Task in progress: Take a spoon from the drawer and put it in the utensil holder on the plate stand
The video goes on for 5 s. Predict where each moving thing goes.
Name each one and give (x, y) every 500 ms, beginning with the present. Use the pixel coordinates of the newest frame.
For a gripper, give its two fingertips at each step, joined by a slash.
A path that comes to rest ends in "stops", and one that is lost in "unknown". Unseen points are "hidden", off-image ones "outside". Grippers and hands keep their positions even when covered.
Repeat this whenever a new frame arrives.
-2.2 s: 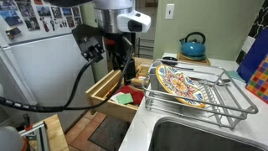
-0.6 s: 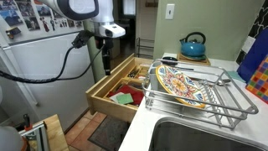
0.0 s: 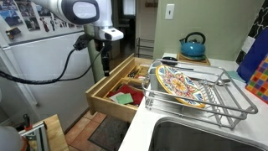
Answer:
gripper: (108, 76)/(107, 68) (117, 79)/(118, 71) (125, 80)/(127, 73) (131, 82)/(134, 74) (132, 84)/(135, 76) (135, 86)/(137, 79) (136, 84)/(137, 83) (137, 81)/(137, 81) (137, 77)/(137, 77) (133, 81)/(133, 80) (127, 86)/(128, 85)

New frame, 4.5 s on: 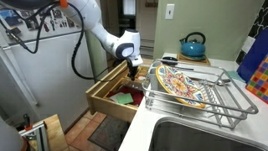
clear plastic container: (135, 86) (134, 89) (133, 91) stops
gripper: (133, 80)/(133, 80) (127, 86)/(128, 85) (124, 88)/(129, 83) (129, 78)/(133, 71) (133, 83)/(135, 75) (136, 84)/(137, 76) (135, 83)/(137, 76) (136, 85)/(136, 80) (137, 87)/(138, 83) (139, 87)/(139, 85) (139, 88)/(139, 85)

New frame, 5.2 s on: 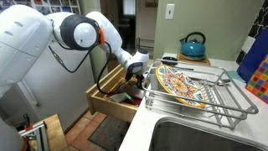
gripper: (139, 88)/(139, 86) (139, 87)/(139, 86) (139, 84)/(139, 83) (138, 82)/(139, 82) (134, 81)/(135, 80) (131, 80)/(131, 79) (139, 82)/(139, 81) (141, 87)/(140, 85) stops

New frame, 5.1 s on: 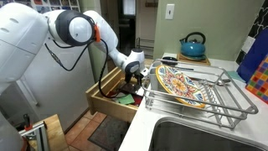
gripper: (140, 88)/(140, 86) (140, 87)/(140, 86) (140, 86)/(140, 85) (138, 81)/(138, 80) (136, 80)/(136, 79) (137, 84)/(137, 82) (138, 87)/(137, 84) (139, 87)/(139, 84) (139, 88)/(139, 85) (141, 88)/(141, 86) (142, 88)/(142, 87)

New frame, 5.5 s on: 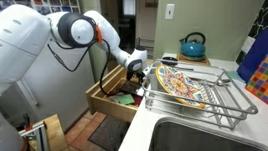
metal spoon: hidden hidden (136, 81) (133, 75) (133, 70) (135, 66) (139, 61) (145, 47) (154, 40) (158, 45) (159, 51)
gripper: (141, 86)/(141, 86) (139, 84)/(139, 84) (139, 81)/(139, 81) (136, 76)/(136, 76) (136, 67)/(136, 67) (137, 68)/(137, 68) (142, 60)/(142, 60) (148, 45)/(148, 45) (157, 36)/(157, 36) (162, 43)/(162, 43) (163, 47)/(162, 47)

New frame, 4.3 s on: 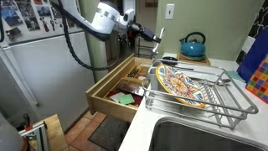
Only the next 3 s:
metal spoon: (158, 43) (159, 50) (159, 55) (159, 59) (158, 64) stops
gripper: (161, 40)/(161, 40) (163, 46)/(163, 46) (163, 49)/(163, 49) (162, 51)/(162, 52) (157, 46)/(157, 47) (146, 40)/(149, 41) (135, 41)/(141, 42)

